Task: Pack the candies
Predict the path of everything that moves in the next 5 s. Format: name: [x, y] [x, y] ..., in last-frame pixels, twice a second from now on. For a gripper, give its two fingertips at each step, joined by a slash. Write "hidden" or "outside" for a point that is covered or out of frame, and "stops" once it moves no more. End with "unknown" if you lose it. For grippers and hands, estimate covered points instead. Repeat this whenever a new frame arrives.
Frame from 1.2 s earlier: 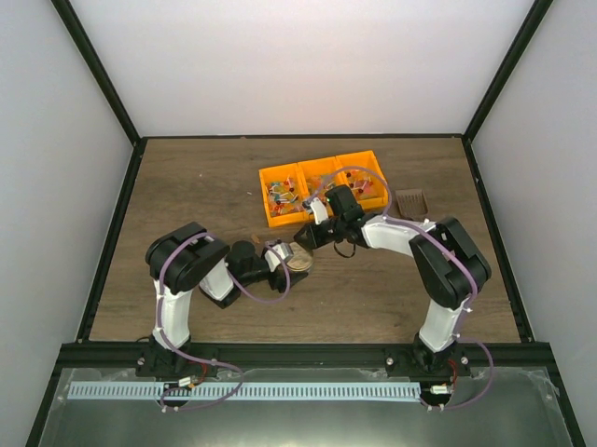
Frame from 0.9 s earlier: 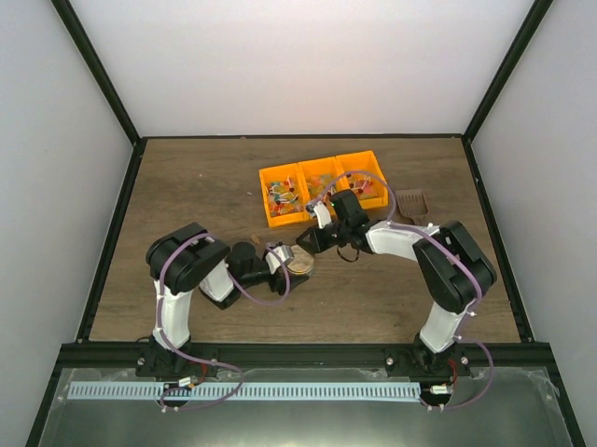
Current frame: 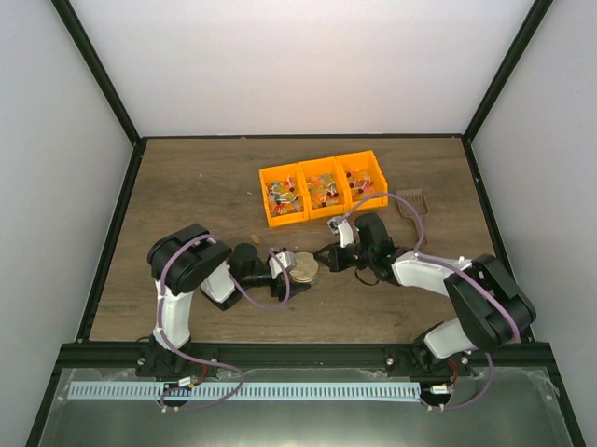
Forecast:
round gold lid: [303, 266] [300, 259] [298, 250] [298, 250] [298, 252] [300, 256] [300, 258] [298, 252] stops
clear candy jar: [303, 270] [300, 264] [298, 256] [298, 255] [298, 257] [300, 261] [300, 262] [298, 257] stops
robot's left gripper: [302, 260]/[310, 284] [298, 254]/[307, 277] [294, 247]/[306, 268] [294, 247]/[306, 268] [294, 247]/[306, 268] [297, 251]/[308, 273] [298, 254]/[307, 276] [294, 246]/[306, 267] [292, 246]/[305, 266] [285, 248]/[301, 272] [277, 237]/[295, 263]
robot's right gripper: [314, 258]/[314, 258] [311, 274]/[311, 274] [314, 277]/[318, 276] [303, 234]/[308, 232] [302, 237]/[302, 237] [308, 246]/[308, 246] [312, 255]/[312, 255] [306, 291]/[306, 291] [319, 263]/[319, 263] [333, 243]/[333, 243] [317, 228]/[324, 226]

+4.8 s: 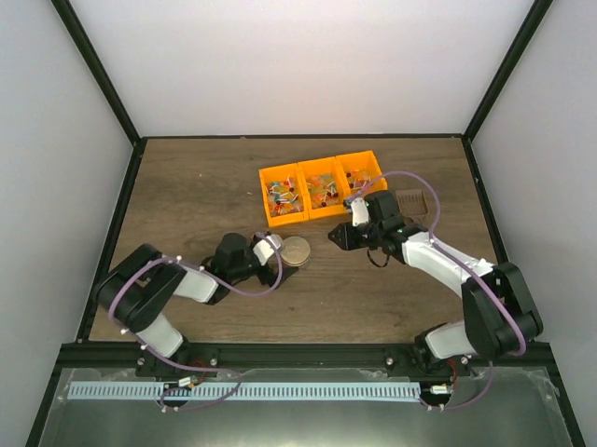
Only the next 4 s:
round gold lid: [295, 250] [295, 250] [296, 251] hidden hidden [328, 231] stops
clear candy jar: [295, 255] [295, 256] [296, 257] [309, 252] [329, 240] stops
robot's left gripper: [282, 243]/[298, 268] [252, 221]/[277, 242] [202, 217]/[234, 219] [194, 221]/[227, 218] [195, 220]/[227, 216] [190, 207]/[224, 206] [167, 207]/[201, 206] [171, 207]/[203, 206] [169, 203]/[202, 202]
robot's right gripper: [330, 235]/[335, 235] [279, 225]/[299, 217] [269, 243]/[283, 235] [268, 259]/[278, 252] [288, 247]/[299, 241] [286, 229]/[303, 219] [364, 197]/[395, 194] [388, 211]/[421, 210] [389, 208]/[422, 207]

